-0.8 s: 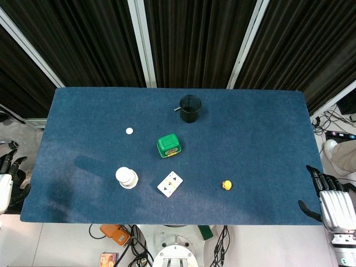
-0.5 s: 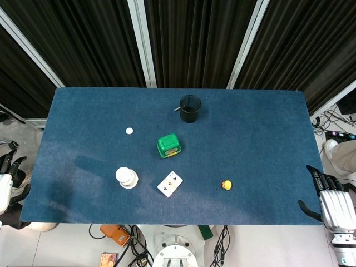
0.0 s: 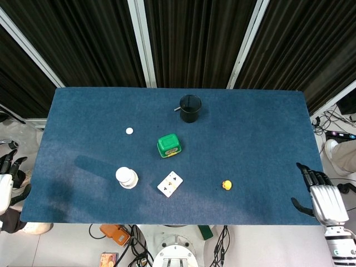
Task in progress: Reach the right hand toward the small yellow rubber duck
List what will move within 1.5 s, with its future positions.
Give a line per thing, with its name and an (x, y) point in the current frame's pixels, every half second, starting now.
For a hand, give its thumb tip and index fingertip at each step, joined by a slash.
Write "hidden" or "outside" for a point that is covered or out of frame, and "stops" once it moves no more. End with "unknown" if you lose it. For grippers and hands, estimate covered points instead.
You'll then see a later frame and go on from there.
right robot hand: (292, 199)/(297, 164) (251, 195)/(244, 171) (239, 194)/(231, 175) (234, 193)/(228, 178)

